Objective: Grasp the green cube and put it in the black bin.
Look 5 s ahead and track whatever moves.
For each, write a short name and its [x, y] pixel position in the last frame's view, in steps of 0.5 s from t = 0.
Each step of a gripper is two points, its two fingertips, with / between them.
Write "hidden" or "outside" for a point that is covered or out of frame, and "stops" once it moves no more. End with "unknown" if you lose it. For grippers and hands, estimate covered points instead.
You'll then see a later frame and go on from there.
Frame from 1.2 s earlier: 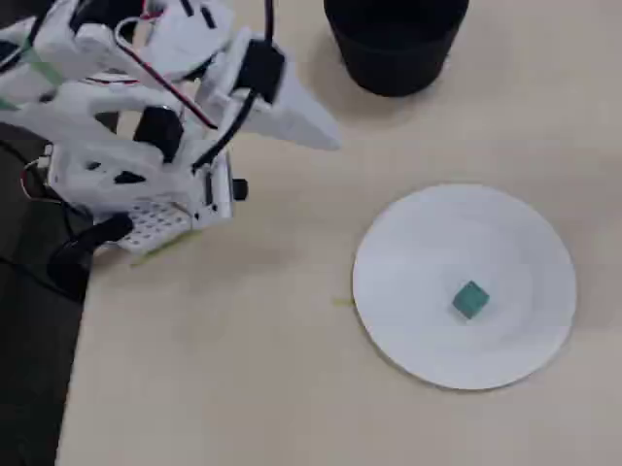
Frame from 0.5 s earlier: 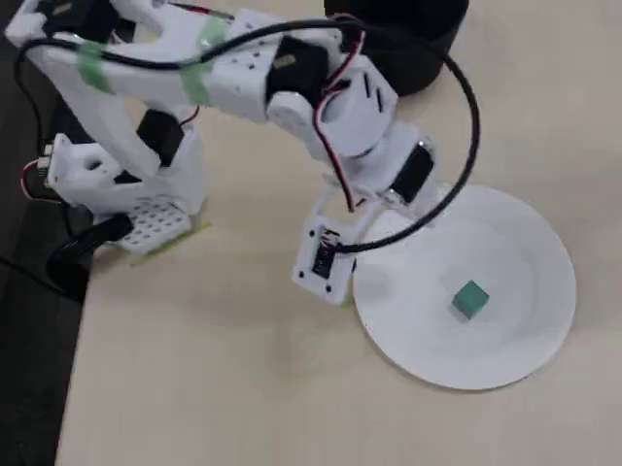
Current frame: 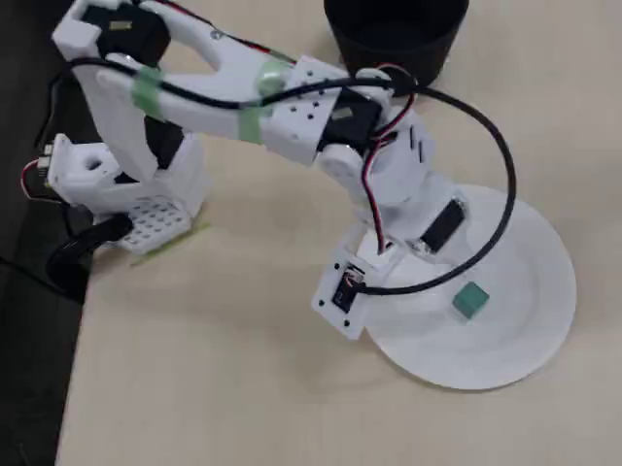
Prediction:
green cube: [470, 300] [470, 300] [470, 300] [479, 305] [477, 278] [454, 167] hidden hidden [412, 47] stops
white robot gripper: [470, 268]/[455, 262] [494, 316]/[456, 291] [489, 313]/[458, 291] [488, 310]/[468, 296] [487, 279]/[466, 270] [466, 162]/[438, 162] outside outside outside outside [341, 163]/[336, 167]

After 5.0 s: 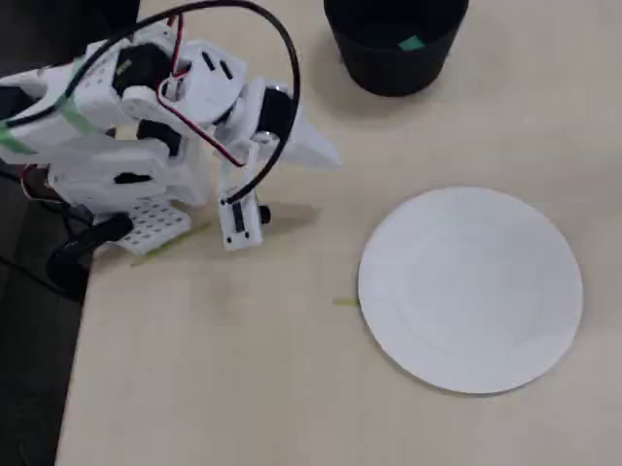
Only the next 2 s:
white robot gripper: [341, 163]/[336, 167] [337, 170]/[332, 174] [333, 177]/[328, 181] stops

